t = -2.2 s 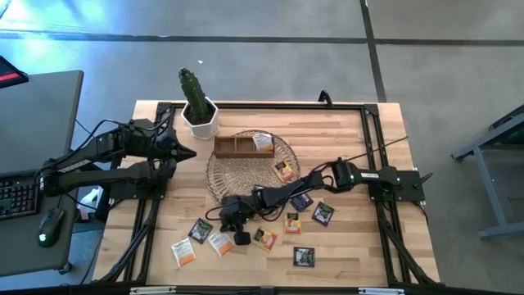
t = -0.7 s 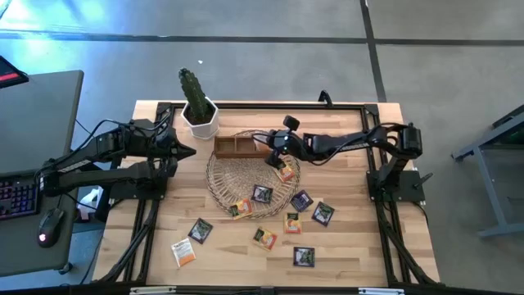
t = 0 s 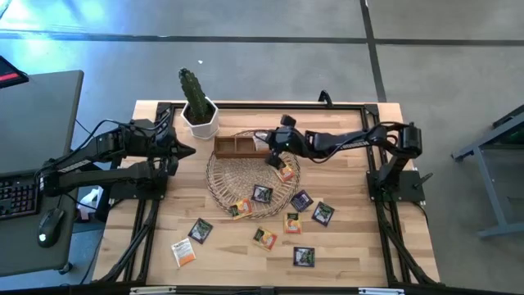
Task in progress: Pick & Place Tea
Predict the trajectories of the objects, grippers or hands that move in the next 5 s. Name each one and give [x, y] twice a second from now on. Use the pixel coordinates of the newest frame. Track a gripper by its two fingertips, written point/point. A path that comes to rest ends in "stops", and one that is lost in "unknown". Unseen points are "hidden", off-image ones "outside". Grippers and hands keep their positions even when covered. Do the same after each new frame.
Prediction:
white and orange tea packet: [183, 252] [183, 252] [183, 252] [183, 252] [183, 252] [183, 252] [183, 252] hidden hidden hidden [255, 178]
robot's left gripper: [196, 151]/[196, 152] [195, 167]/[195, 167] [209, 175]/[209, 176] [212, 202]/[212, 202] [180, 239]/[181, 239] [173, 243]/[174, 249] [173, 245]/[175, 251] [175, 247]/[176, 247] [197, 211]/[197, 211] [232, 185]/[232, 185] [241, 180]/[241, 180]
robot's right gripper: [264, 140]/[265, 136] [258, 153]/[258, 152] [256, 157]/[256, 157] [255, 158]/[256, 158] [255, 158]/[256, 158] [255, 160]/[255, 159] [255, 159]/[255, 159] [247, 179]/[246, 174] [244, 181]/[244, 175] [246, 180]/[246, 175] [248, 176]/[249, 171]

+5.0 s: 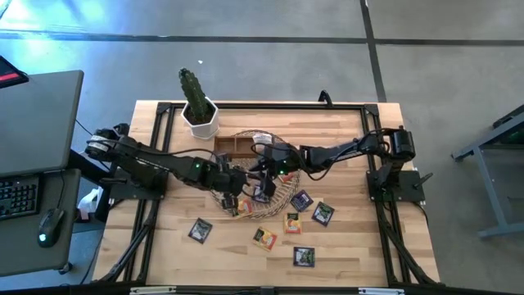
white and orange tea packet: [255, 178] [255, 179] [255, 179] [258, 157] [260, 141] [260, 142] stops
robot's left gripper: [241, 180]/[241, 180] [242, 179]/[242, 179] [242, 176]/[243, 180] [241, 166]/[243, 173] [241, 167]/[243, 175] [241, 169]/[243, 176] [240, 169]/[242, 177] [240, 169]/[242, 177] [240, 169]/[242, 177] [228, 168]/[230, 176] [218, 163]/[220, 170]
robot's right gripper: [248, 176]/[249, 171] [249, 179]/[249, 177] [250, 180]/[250, 179] [259, 139]/[259, 139] [259, 138]/[260, 138] [260, 139]/[262, 136] [261, 140]/[262, 138] [266, 146]/[267, 146] [267, 149]/[267, 149] [264, 159]/[264, 159] [278, 182]/[279, 176]

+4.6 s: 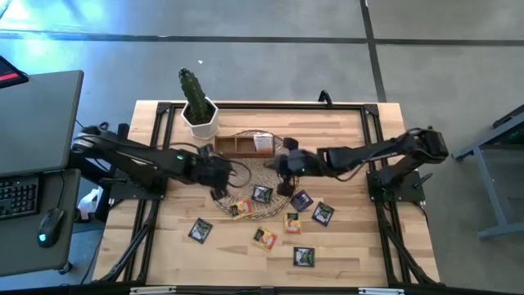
robot's right gripper: [268, 167]/[268, 166] [280, 177]/[281, 169] [280, 164]/[282, 158] [283, 164]/[284, 159] [284, 163]/[284, 163] [280, 168]/[280, 167] [284, 171]/[285, 163] [285, 172]/[286, 171] [285, 169]/[285, 167] [284, 168]/[283, 159] [286, 167]/[284, 158]

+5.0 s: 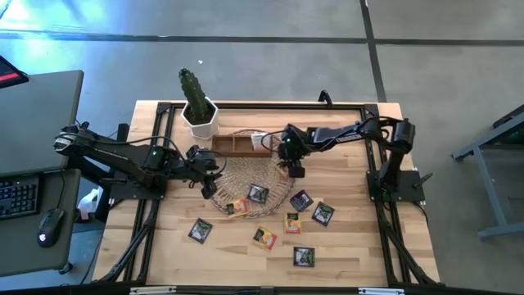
yellow and red tea packet: [283, 167] [271, 157] [259, 148] [251, 142] stops
robot's left gripper: [219, 168]/[222, 175] [219, 168]/[222, 175] [219, 168]/[222, 174] [219, 168]/[222, 174] [219, 168]/[222, 174] [219, 168]/[222, 174] [220, 168]/[223, 175] [223, 181]/[226, 187] [224, 185]/[227, 191] [227, 189]/[231, 195] [227, 189]/[231, 194]
robot's right gripper: [286, 167]/[284, 158] [287, 164]/[287, 163] [264, 142]/[264, 142] [251, 138]/[251, 138] [252, 137]/[252, 136] [251, 138]/[253, 133] [251, 189]/[250, 183] [260, 207]/[259, 200] [261, 208]/[260, 202] [282, 219]/[281, 212] [290, 215]/[289, 209]

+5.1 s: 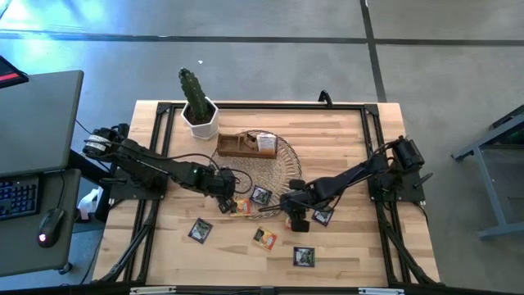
yellow and red tea packet: [292, 223] [281, 197] [269, 171] [257, 147] [248, 139] stops
robot's left gripper: [227, 189]/[231, 194] [227, 188]/[231, 194] [228, 188]/[231, 194] [230, 187]/[233, 193] [230, 187]/[233, 193] [228, 186]/[231, 192] [236, 184]/[239, 191] [251, 186]/[254, 192] stops
robot's right gripper: [290, 215]/[290, 209] [290, 216]/[290, 215] [268, 186]/[268, 185] [251, 140]/[251, 140] [247, 136]/[247, 136] [245, 138]/[246, 133] [255, 159]/[256, 153] [258, 185]/[258, 179] [259, 195]/[259, 189] [259, 195]/[259, 189] [258, 188]/[259, 182]

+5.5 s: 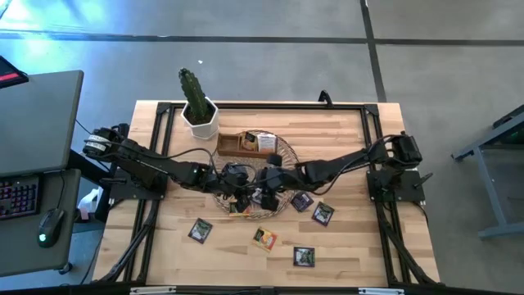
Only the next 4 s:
yellow and red tea packet: [239, 208] [239, 208] [239, 208] [240, 207] [241, 206] [242, 208] [245, 192] [248, 171] [252, 150]
robot's left gripper: [253, 185]/[256, 192] [258, 184]/[260, 191] [240, 197]/[243, 203] [224, 202]/[228, 207] [229, 202]/[232, 207] [231, 206]/[234, 211] [231, 206]/[234, 210] [232, 208]/[232, 208] [236, 176]/[236, 176]
robot's right gripper: [253, 185]/[254, 179] [249, 185]/[249, 180] [257, 205]/[256, 200] [251, 209]/[250, 204] [250, 208]/[249, 203] [249, 210]/[248, 205] [248, 211]/[247, 206] [250, 210]/[248, 205] [280, 196]/[280, 190]

